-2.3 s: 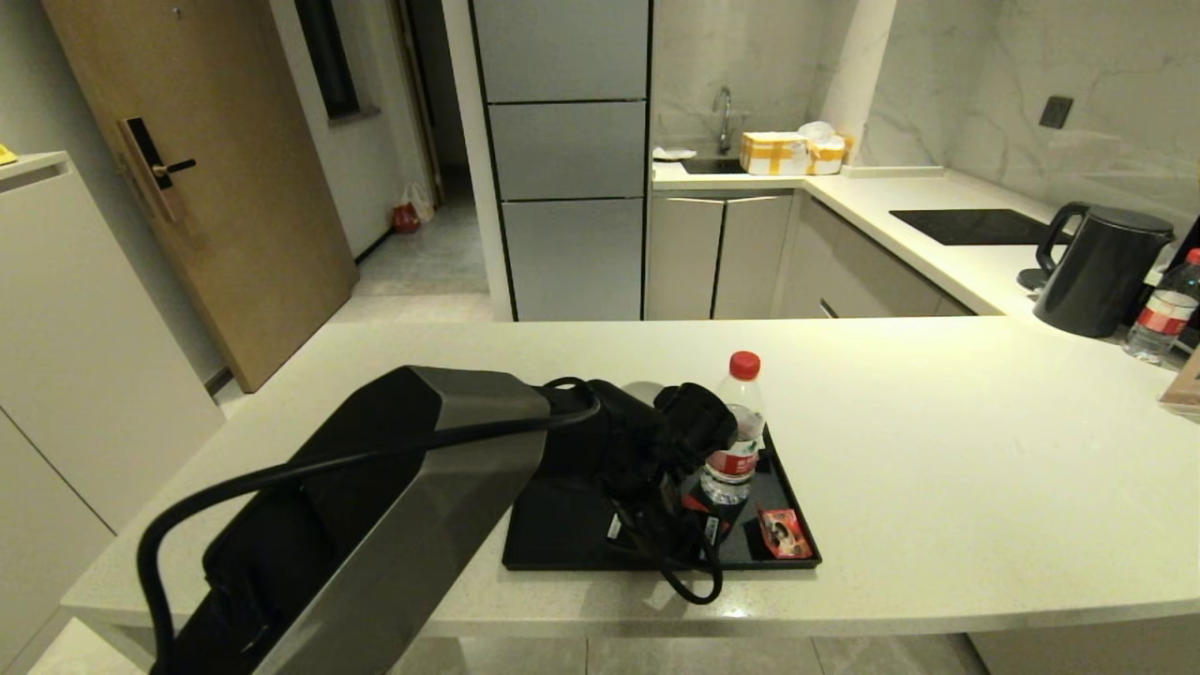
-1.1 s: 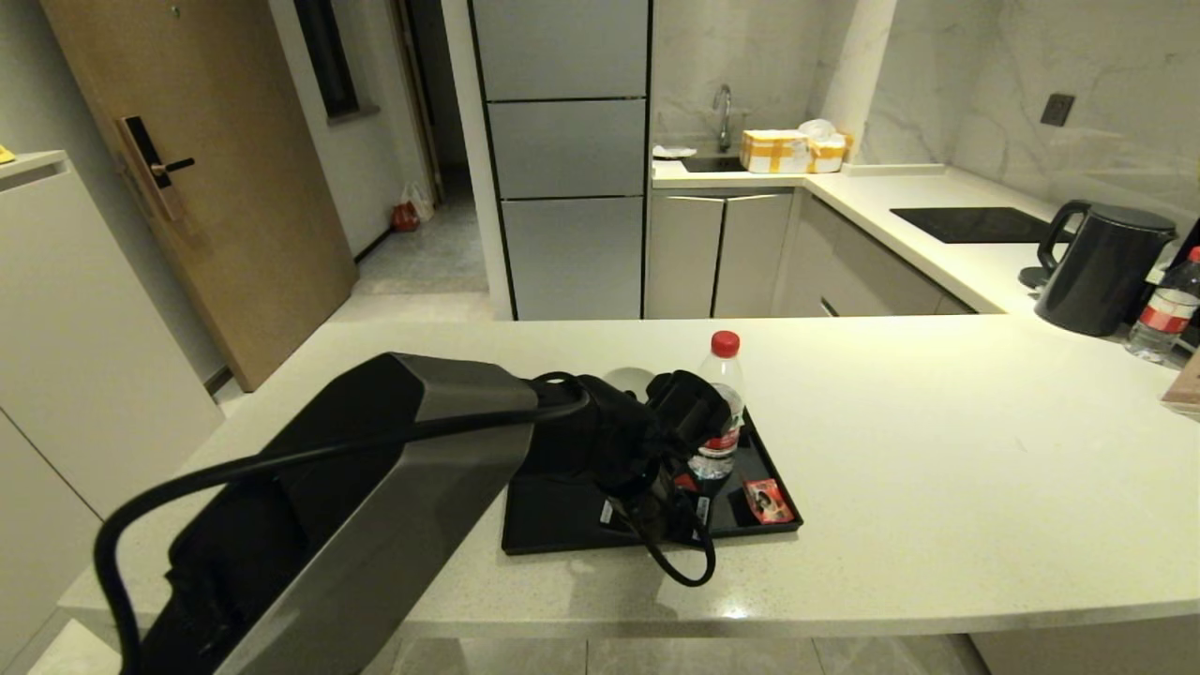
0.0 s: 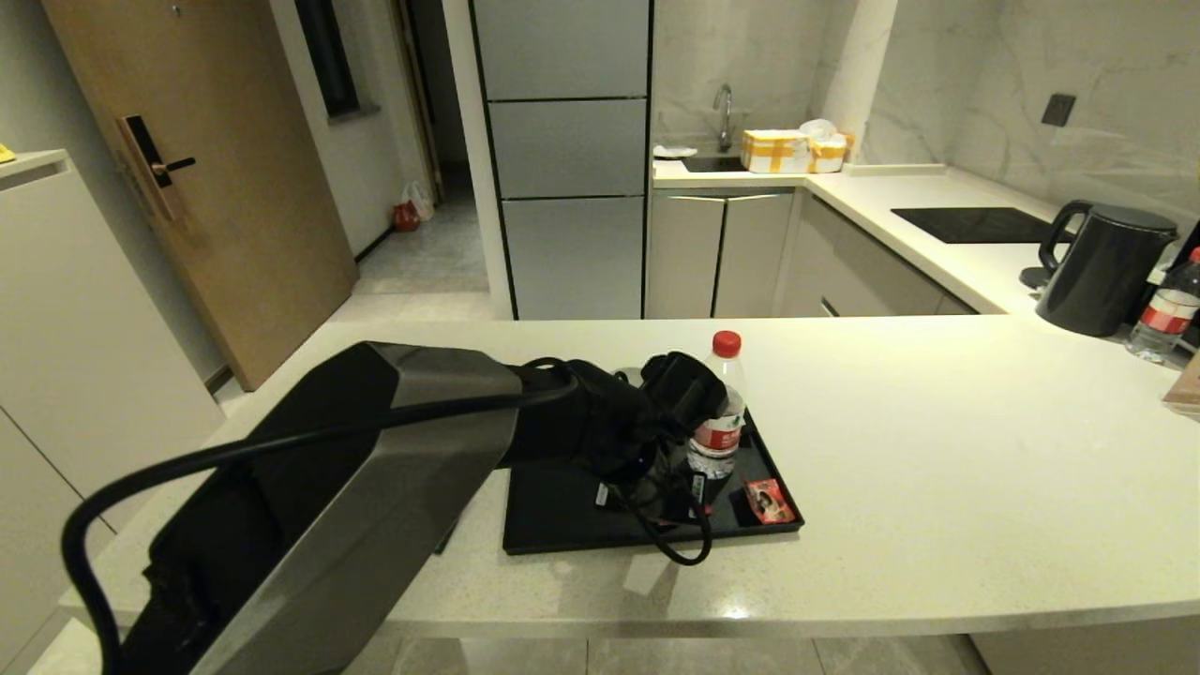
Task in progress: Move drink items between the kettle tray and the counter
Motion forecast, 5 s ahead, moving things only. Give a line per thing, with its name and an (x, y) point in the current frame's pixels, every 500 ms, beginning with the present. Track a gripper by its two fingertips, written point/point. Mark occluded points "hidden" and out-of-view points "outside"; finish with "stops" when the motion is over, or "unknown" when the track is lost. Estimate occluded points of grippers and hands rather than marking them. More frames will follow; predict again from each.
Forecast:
robot's left gripper: (636, 506)/(685, 515) (622, 497)/(686, 512) (624, 496)/(693, 509) (623, 497)/(694, 511) (621, 468)/(694, 478) (630, 469)/(678, 477) (657, 500)/(660, 500) (651, 499)/(654, 499) (630, 492)/(673, 500) (618, 485)/(683, 495) (610, 489)/(677, 500)

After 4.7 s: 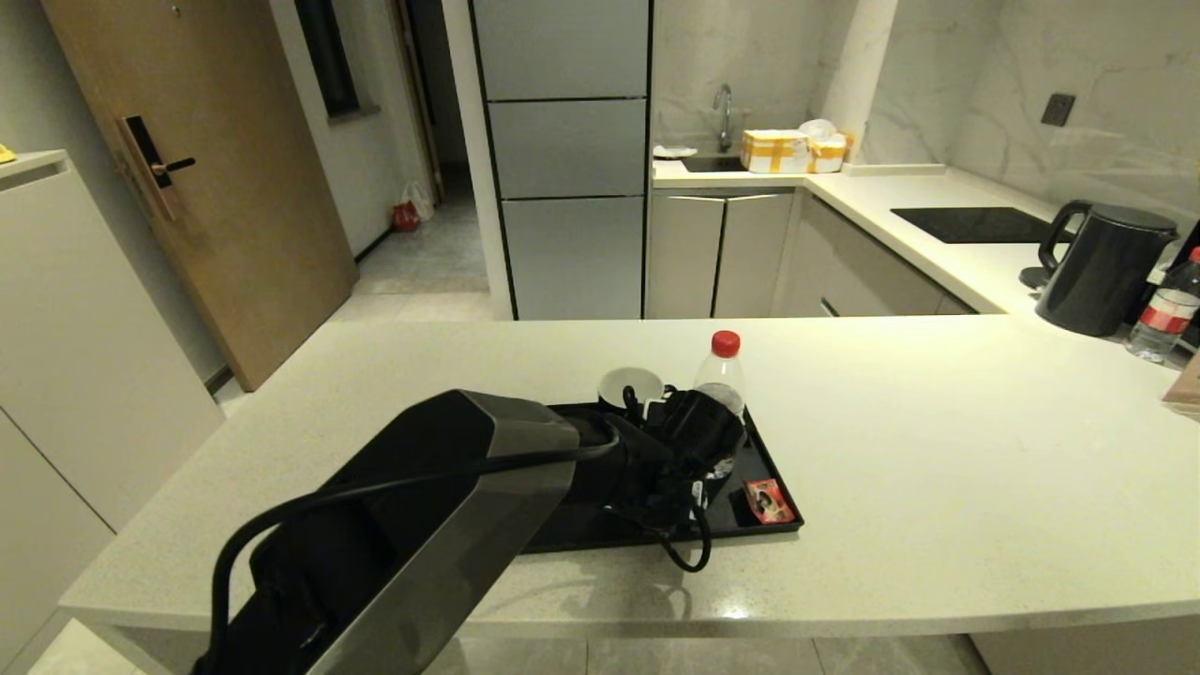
crinkled red sachet: hidden hidden hidden hidden hidden (407, 499) (392, 515) (380, 524) stops
robot's left gripper: (614, 489)/(682, 500) (614, 490)/(664, 498) (633, 497)/(641, 499) (626, 486)/(632, 487) (524, 427)/(531, 427) (431, 461)/(438, 459) (381, 513)/(388, 511) (353, 524)/(386, 515) (333, 508)/(403, 487) (369, 458)/(414, 446) (406, 409)/(410, 408)

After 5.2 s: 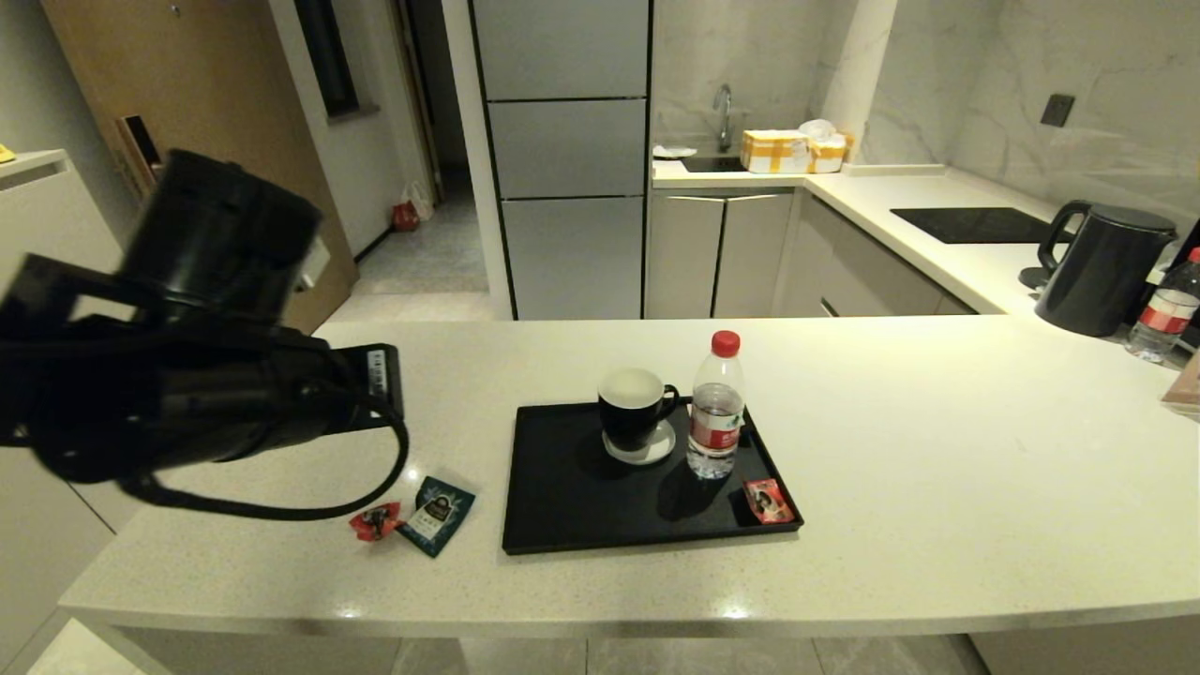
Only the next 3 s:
robot's left gripper: (368, 394)/(373, 393) outside outside outside outside stops

